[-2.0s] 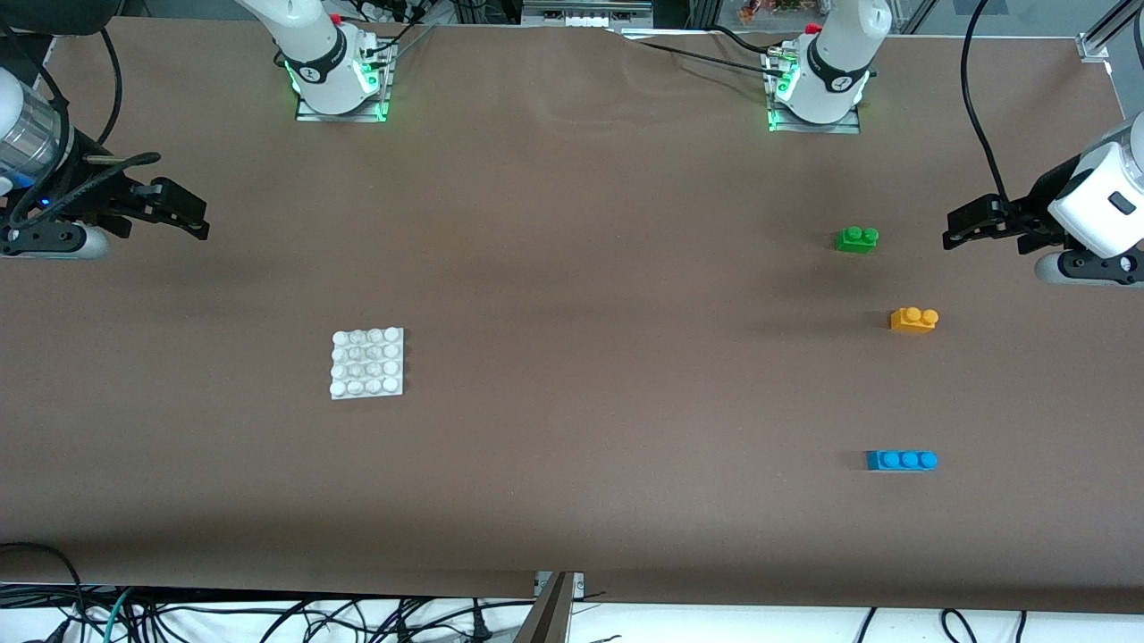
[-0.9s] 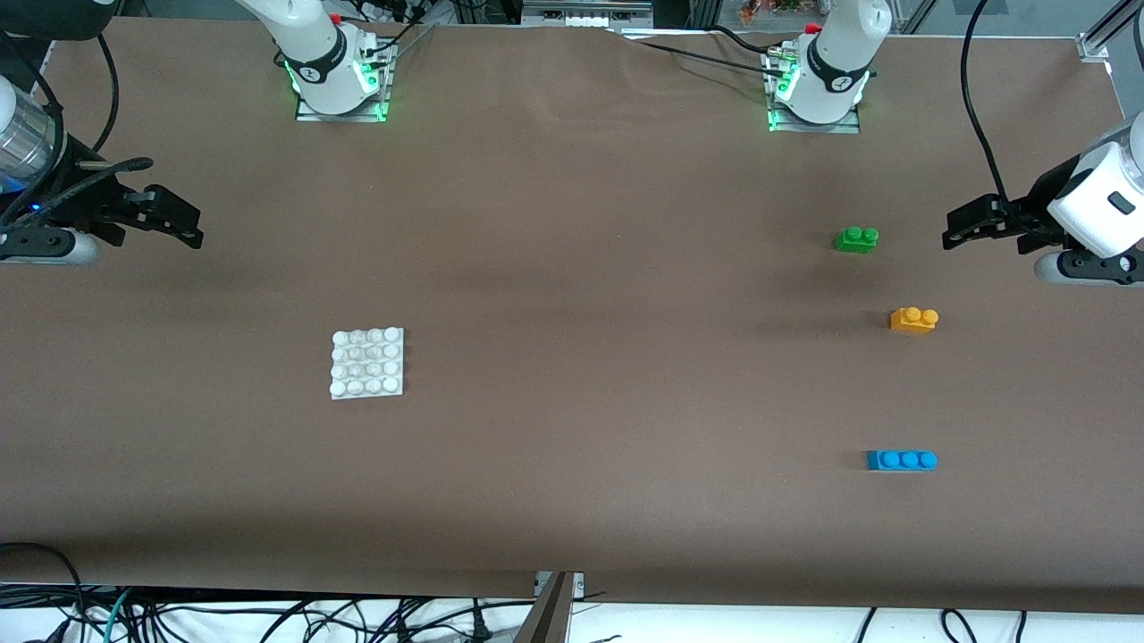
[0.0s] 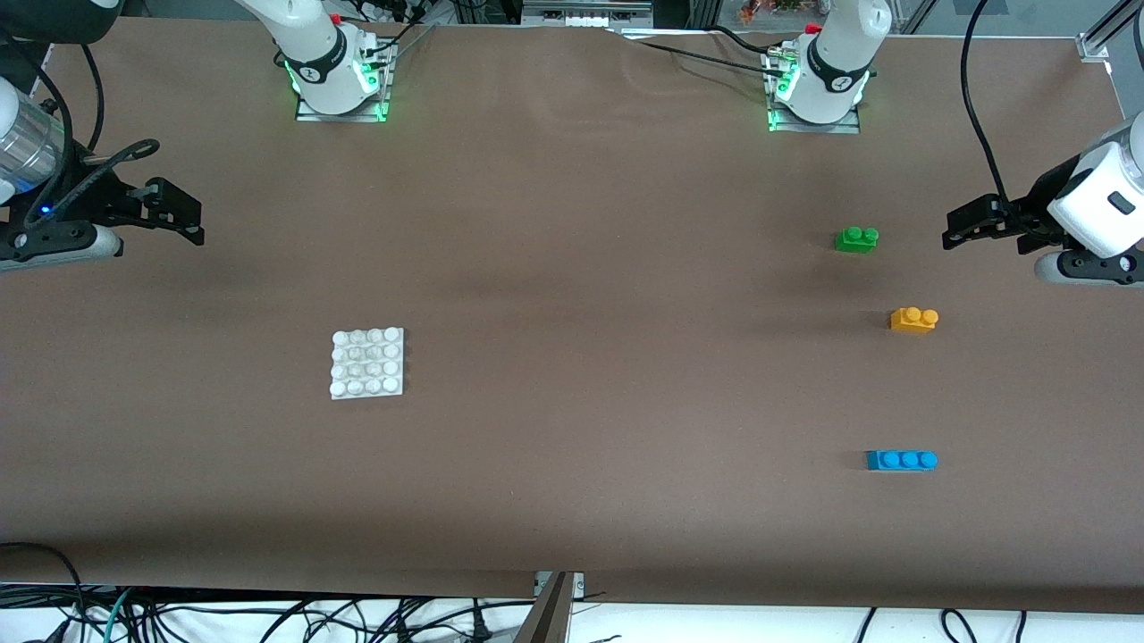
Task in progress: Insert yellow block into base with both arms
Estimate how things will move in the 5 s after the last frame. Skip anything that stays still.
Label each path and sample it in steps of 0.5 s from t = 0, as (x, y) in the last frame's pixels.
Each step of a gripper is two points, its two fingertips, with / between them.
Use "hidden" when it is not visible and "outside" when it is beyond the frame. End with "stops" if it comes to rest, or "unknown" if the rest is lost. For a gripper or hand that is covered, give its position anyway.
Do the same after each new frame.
robot's right gripper: (125, 249)/(198, 239) (127, 239)/(199, 228) (137, 236)/(208, 224) (140, 236)/(211, 224) (147, 241)/(217, 229) (214, 303)/(273, 293) (278, 346)/(327, 344) (313, 359)/(358, 358) (315, 359)/(358, 359) (325, 362)/(367, 361) (328, 364)/(365, 364)

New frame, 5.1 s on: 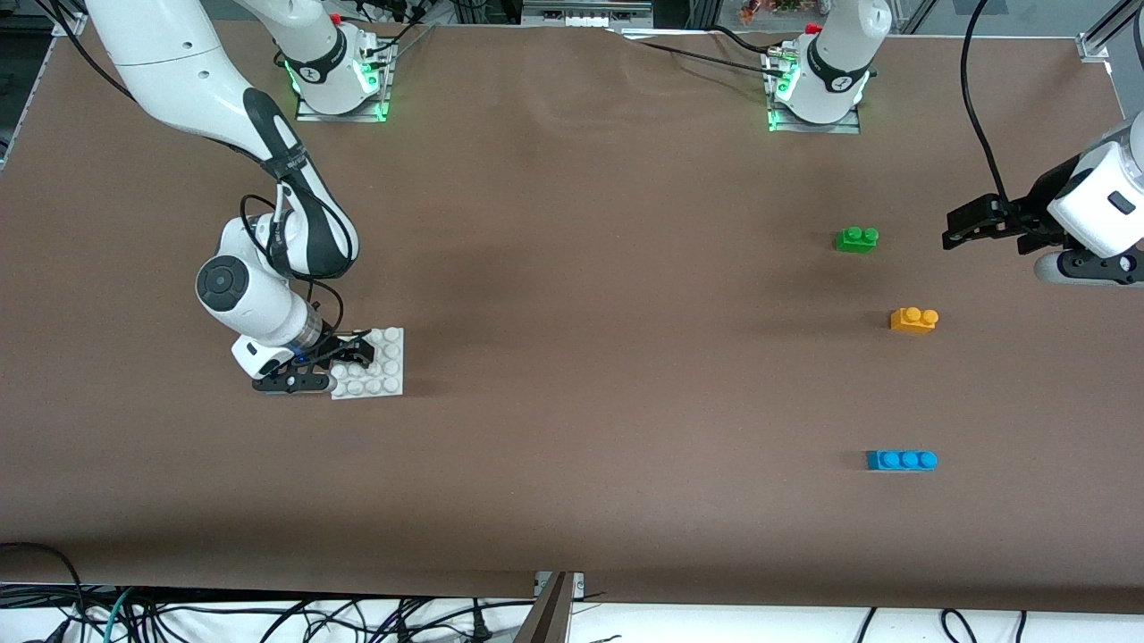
white studded base plate: (368, 363) (368, 363) (368, 363) (369, 364) (392, 366) (431, 369) (470, 367) (514, 367) (566, 360) (604, 346) (613, 338)
robot's right gripper: (328, 365)/(364, 364) (329, 365)/(364, 364) (331, 367)/(364, 366) (333, 368)/(364, 368) (357, 370)/(388, 370) (396, 372)/(427, 373) (434, 370)/(465, 369) (481, 370)/(512, 370) (533, 362)/(565, 362) (570, 348)/(602, 347) (580, 340)/(612, 339)

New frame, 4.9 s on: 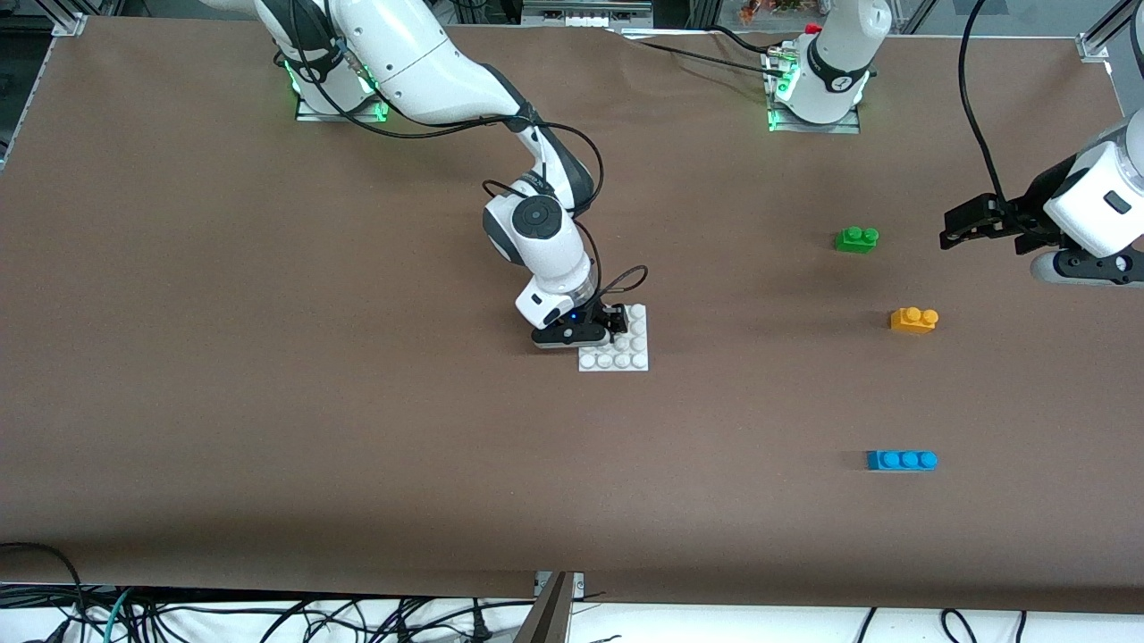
robot's left gripper: (945, 242)/(1014, 246) (943, 244)/(1011, 248) (939, 243)/(1008, 248) (939, 245)/(1007, 250) (919, 276)/(983, 279) (938, 317)/(993, 323) (918, 335)/(969, 343) (912, 330)/(960, 342) (898, 326)/(945, 337) stops
robot's right gripper: (580, 340)/(612, 339) (573, 340)/(613, 339) (545, 341)/(589, 345) (443, 362)/(497, 370) (249, 329)/(308, 331) (160, 240)/(223, 242) (147, 229)/(213, 232) (146, 229)/(213, 232) (126, 227)/(196, 231) stops

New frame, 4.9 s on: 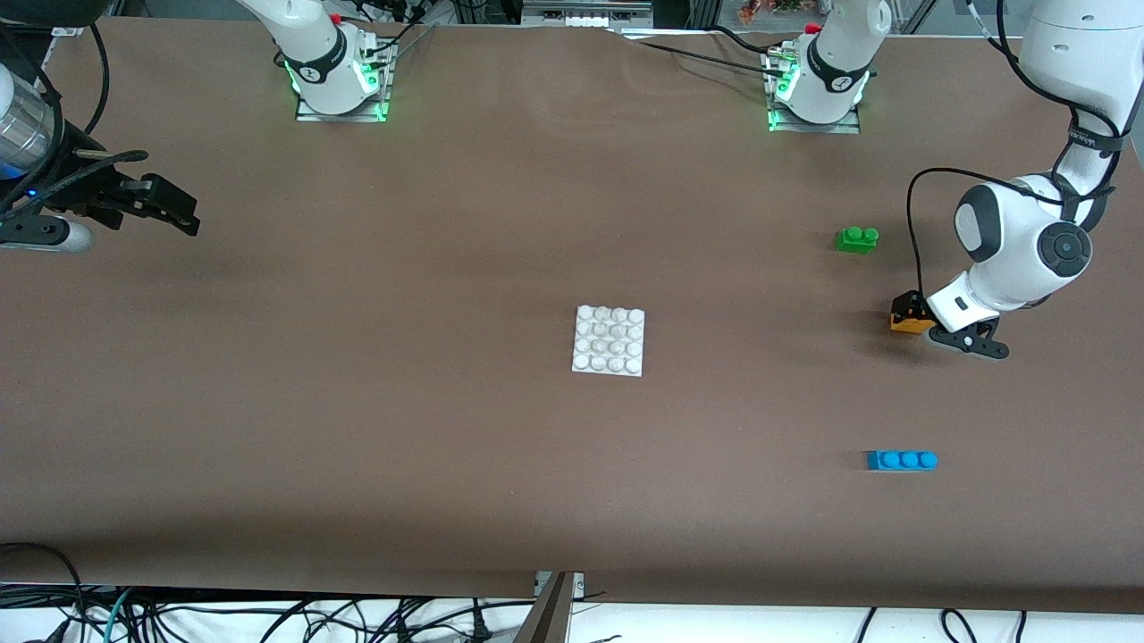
yellow block: (913, 320) (915, 320) (909, 323) (902, 328) (815, 332) (724, 333) (645, 330) hidden hidden hidden (611, 332)
robot's left gripper: (897, 320)/(943, 333) (901, 323)/(934, 332) (902, 323)/(934, 332) (892, 329)/(927, 340) (801, 337)/(836, 348) (701, 334)/(737, 343) (636, 331)/(671, 337) (609, 330)/(643, 336) (600, 328)/(633, 333) stops

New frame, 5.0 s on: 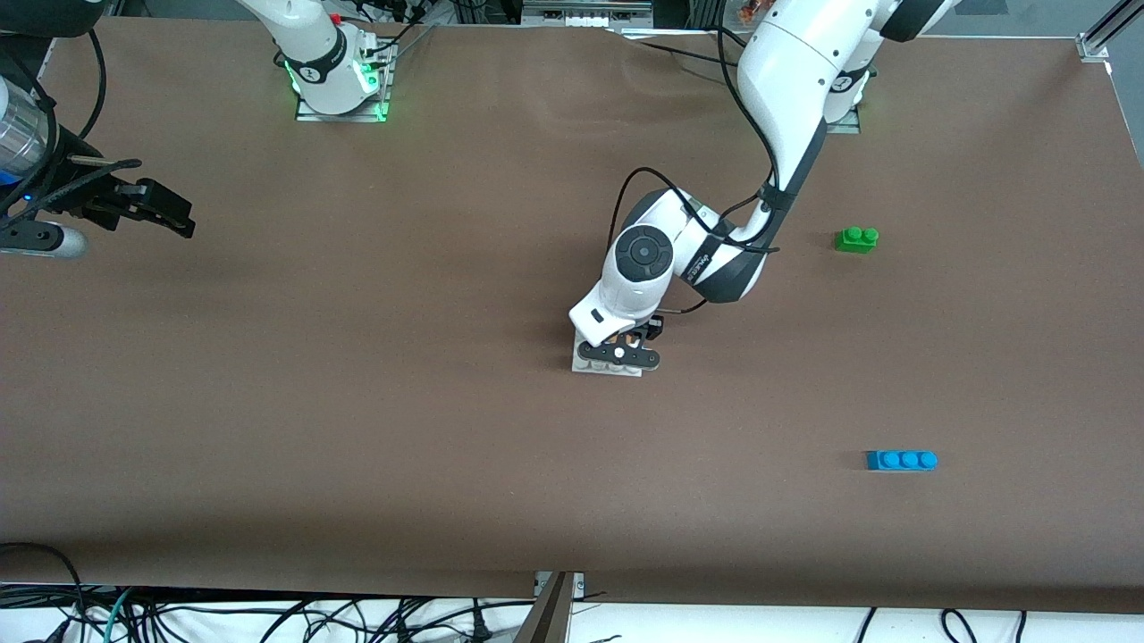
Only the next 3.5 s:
robot's left gripper: (595, 331)/(629, 336) (595, 330)/(628, 336) (594, 330)/(627, 335) (589, 329)/(631, 336) (585, 329)/(633, 338) (626, 315)/(681, 320) (766, 318)/(833, 325) (890, 302)/(962, 297)

